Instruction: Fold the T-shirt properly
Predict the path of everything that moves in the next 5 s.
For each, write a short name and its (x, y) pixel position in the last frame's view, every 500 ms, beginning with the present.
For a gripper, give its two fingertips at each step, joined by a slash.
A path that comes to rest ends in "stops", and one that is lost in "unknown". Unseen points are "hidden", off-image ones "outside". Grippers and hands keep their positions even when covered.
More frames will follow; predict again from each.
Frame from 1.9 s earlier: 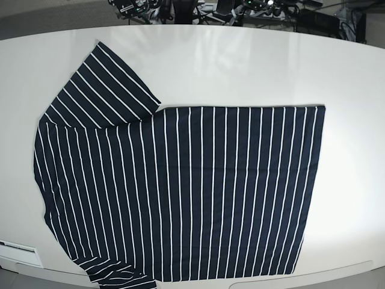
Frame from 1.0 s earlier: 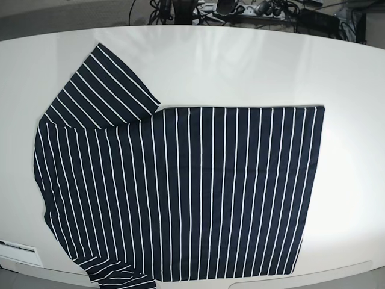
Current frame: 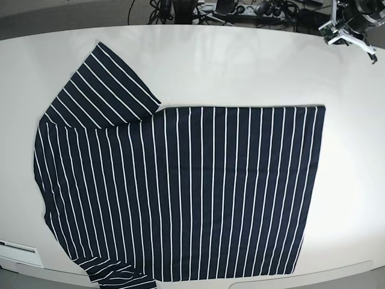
navy white-striped T-shirt: (168, 184) (168, 184) (168, 184) (168, 184) (168, 184) (169, 183) (169, 183) (171, 170) (169, 147) (166, 140) (168, 149)
robot's left gripper: (324, 38)/(324, 37) (331, 94)/(331, 93) (318, 97)/(317, 75) (303, 110)/(304, 89) (300, 103)/(300, 101) (300, 104)/(300, 103) (300, 110)/(300, 109) (311, 94)/(311, 93) (311, 61)/(311, 60) (304, 42)/(305, 41) (308, 98)/(308, 96)
robot's right gripper: outside (115, 42)/(114, 42) (117, 54)/(116, 55) (121, 52)/(120, 53) (128, 52)/(113, 65) (121, 56)/(107, 68) (97, 83)/(95, 84) (80, 53)/(78, 54) (69, 14)/(68, 16) (67, 8)/(65, 10) (50, 82)/(48, 83)

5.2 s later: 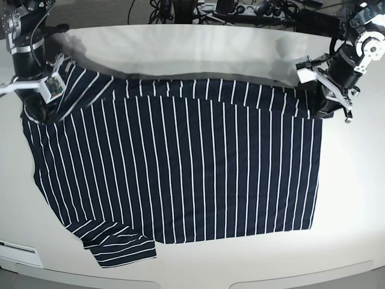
navy white-striped T-shirt: (171, 158) (172, 166) (172, 168) (172, 170) (172, 171) (172, 171) (171, 169) (167, 157) (161, 135) (158, 118) (158, 114)
robot's left gripper: (310, 114)/(309, 113) (313, 117)/(313, 115) (312, 137)/(312, 136) (311, 138)/(311, 137) (331, 174)/(311, 159) (334, 168)/(333, 167) (291, 128)/(291, 127) (289, 104)/(288, 104) (278, 77)/(278, 77) (280, 59)/(280, 59) (281, 52)/(281, 52)
robot's right gripper: (46, 122)/(44, 123) (59, 156)/(57, 157) (60, 168)/(58, 169) (78, 183)/(76, 184) (75, 196)/(55, 206) (67, 172)/(66, 172) (68, 132)/(67, 132) (61, 108)/(60, 109) (56, 66)/(55, 67) (58, 52)/(57, 52) (58, 44)/(57, 45)

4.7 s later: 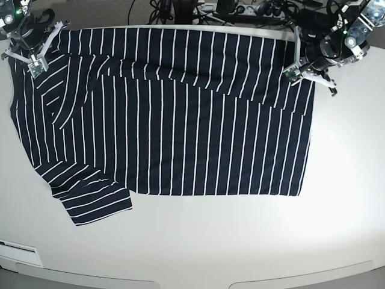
navy white-striped T-shirt: (158, 116) (158, 113) (158, 113) (160, 112) (162, 111) (164, 111) stops
robot's left gripper: (280, 56)/(280, 55) (282, 51)/(282, 50) (283, 50)/(282, 49) (289, 59)/(283, 49) (296, 66)/(289, 54) (305, 98)/(296, 87) (359, 159)/(346, 157) (346, 173)/(333, 179) (307, 183)/(294, 188) (297, 181)/(296, 181) (296, 191)/(295, 191)
robot's right gripper: (58, 46)/(57, 47) (58, 44)/(57, 45) (58, 44)/(57, 45) (53, 56)/(48, 58) (56, 59)/(41, 66) (39, 91)/(23, 97) (42, 91)/(26, 98) (43, 91)/(27, 98) (43, 91)/(27, 98) (44, 93)/(27, 100) (45, 97)/(28, 104)

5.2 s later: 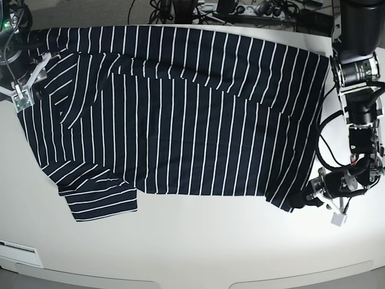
robot's left gripper: (291, 206)/(290, 206) (296, 199)/(295, 199) (304, 170)/(303, 170) (303, 165)/(303, 166) (303, 165)/(303, 165) (303, 166)/(303, 166) (304, 168)/(303, 168) (305, 169)/(305, 169) (308, 169)/(307, 169) stops
robot's right gripper: (45, 99)/(28, 106) (47, 126)/(30, 134) (54, 173)/(41, 177) (63, 202)/(51, 201) (65, 206)/(53, 205) (67, 200)/(53, 198) (55, 201)/(54, 201) (52, 170)/(37, 168) (47, 176)/(32, 174) (60, 170)/(45, 169) (64, 189)/(63, 189)

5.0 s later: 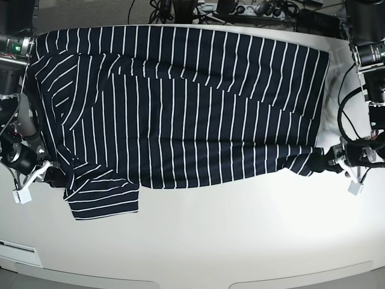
navy white-striped T-shirt: (167, 110) (167, 109) (168, 105) (167, 97) (167, 89) (167, 86) stops
robot's left gripper: (310, 171)/(309, 171) (316, 185)/(316, 185) (336, 192)/(336, 191) (330, 146)/(329, 146) (332, 141)/(331, 141) (326, 121)/(326, 120) (325, 109)/(325, 109) (328, 105)/(319, 98) (331, 107)/(321, 100) stops
robot's right gripper: (64, 189)/(63, 189) (26, 176)/(24, 176) (27, 171)/(26, 171) (20, 148)/(19, 148) (19, 140)/(18, 140) (26, 126)/(25, 126) (29, 119)/(28, 119) (32, 124)/(23, 127) (63, 159)/(51, 163) (77, 159)/(62, 161) (84, 162)/(83, 162)

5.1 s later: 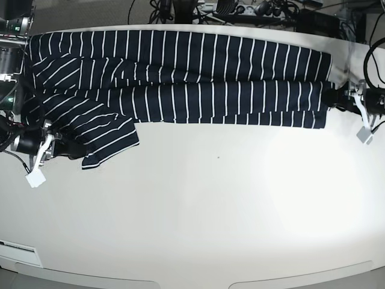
navy white-striped T-shirt: (167, 83) (170, 81) (172, 79) (172, 79) (172, 79) (172, 79) (172, 79) (163, 86) (146, 96) (138, 95) (137, 95)
robot's left gripper: (331, 108)/(320, 102) (329, 113)/(319, 108) (329, 113)/(319, 108) (329, 114)/(319, 108) (329, 114)/(319, 108) (329, 114)/(319, 109) (327, 114)/(317, 109) (330, 123)/(319, 118) (331, 127)/(321, 122) (340, 136)/(331, 135) (303, 108)/(296, 109)
robot's right gripper: (86, 156)/(85, 156) (91, 114)/(90, 114) (73, 87)/(72, 88) (72, 61)/(71, 62) (62, 63)/(61, 65) (65, 88)/(59, 96) (82, 99)/(81, 100) (100, 81)/(99, 82) (59, 101)/(58, 101) (68, 110)/(55, 109) (68, 114)/(54, 114)

